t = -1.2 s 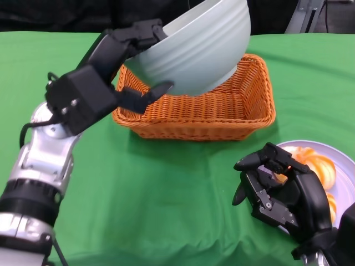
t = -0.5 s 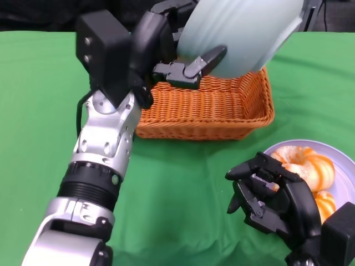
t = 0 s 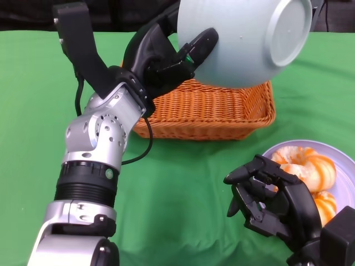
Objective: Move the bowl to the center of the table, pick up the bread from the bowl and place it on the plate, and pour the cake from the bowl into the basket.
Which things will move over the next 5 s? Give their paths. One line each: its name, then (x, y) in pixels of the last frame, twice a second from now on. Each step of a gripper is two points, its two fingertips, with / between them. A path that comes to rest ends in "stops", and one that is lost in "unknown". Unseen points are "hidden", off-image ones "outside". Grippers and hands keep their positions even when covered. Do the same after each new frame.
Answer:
pale blue bowl: (242, 30) (234, 21) (222, 23) (204, 30) (204, 32) (204, 21) (206, 56) (184, 71) (138, 130) (124, 181) (115, 201)
yellow cake: hidden hidden (189, 85) (181, 93) (181, 93) (181, 93) hidden hidden (181, 93) stops
left gripper: (215, 32)/(197, 7) (202, 8)/(187, 7) (189, 8)/(180, 12) (183, 6)/(170, 13) (192, 9)/(173, 10) (201, 33)/(177, 11) (180, 96)/(181, 63) (155, 129)/(167, 102) (110, 195)/(126, 183) (94, 244)/(109, 238) (88, 263)/(101, 257)
right gripper: (229, 216)/(224, 181) (227, 217)/(223, 183) (226, 218)/(222, 185) (227, 221)/(223, 188) (226, 221)/(223, 188) (227, 220)/(224, 187) (229, 215)/(226, 182) (228, 212)/(226, 179) (231, 211)/(229, 176) stops

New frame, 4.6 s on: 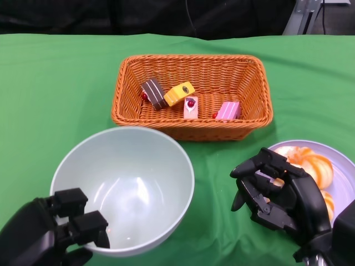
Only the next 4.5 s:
pale blue bowl: (123, 191) (113, 204) (125, 189) (138, 182) (136, 179) stops
left gripper: (92, 253)/(106, 247) (88, 265)/(99, 259) (101, 247)/(113, 244) (117, 245)/(138, 233) (122, 260)/(150, 203) (117, 235)/(140, 193) (106, 184)/(122, 207) (123, 198)/(130, 228) (132, 202)/(136, 228) (133, 209)/(138, 231)
right gripper: (232, 211)/(231, 175) (232, 211)/(230, 175) (233, 213)/(231, 178) (233, 214)/(231, 179) (232, 213)/(231, 179) (233, 214)/(232, 180) (234, 216)/(233, 182) (231, 223)/(232, 193) (224, 230)/(223, 204) (221, 228)/(219, 203)

